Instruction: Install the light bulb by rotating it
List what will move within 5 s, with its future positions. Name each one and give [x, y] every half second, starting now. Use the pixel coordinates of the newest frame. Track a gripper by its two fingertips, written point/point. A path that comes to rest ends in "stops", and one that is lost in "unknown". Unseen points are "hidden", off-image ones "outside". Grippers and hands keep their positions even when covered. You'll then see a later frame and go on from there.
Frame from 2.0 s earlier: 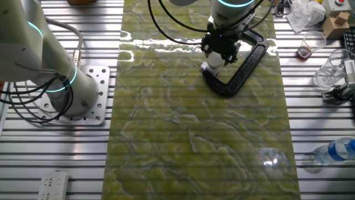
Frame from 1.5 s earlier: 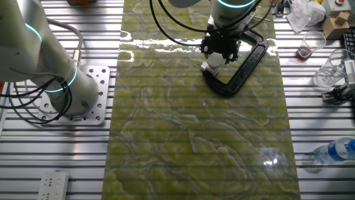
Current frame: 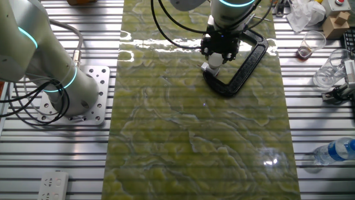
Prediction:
gripper: [209, 58]/[223, 61] [210, 58]/[222, 62] [211, 57]/[222, 63] [213, 55]/[220, 65] [215, 55]/[218, 66] [216, 55]/[217, 66] [217, 54]/[216, 66] [218, 54]/[216, 66] [217, 54]/[216, 66] [217, 51]/[217, 68] [214, 52]/[220, 67]

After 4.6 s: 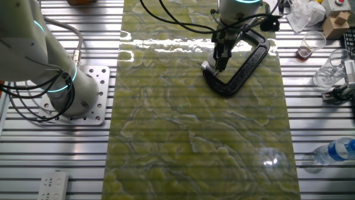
gripper: [217, 51]/[217, 68] [214, 52]/[220, 67] [211, 51]/[223, 67] [208, 52]/[226, 66] [208, 52]/[227, 64] [210, 54]/[224, 63] [210, 55]/[225, 63] [210, 55]/[224, 63] [212, 56]/[222, 63] [213, 55]/[222, 64] [215, 54]/[220, 65]

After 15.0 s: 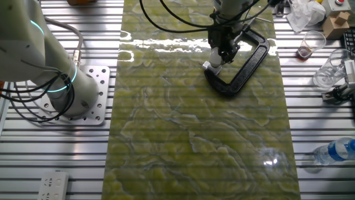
gripper: [215, 53]/[223, 62] [214, 53]/[223, 63] [213, 51]/[225, 63] [209, 51]/[229, 62] [208, 54]/[230, 61] [208, 54]/[230, 61] [209, 55]/[227, 61] [212, 56]/[224, 61] [213, 55]/[224, 62] [214, 55]/[223, 63] [215, 54]/[221, 64]

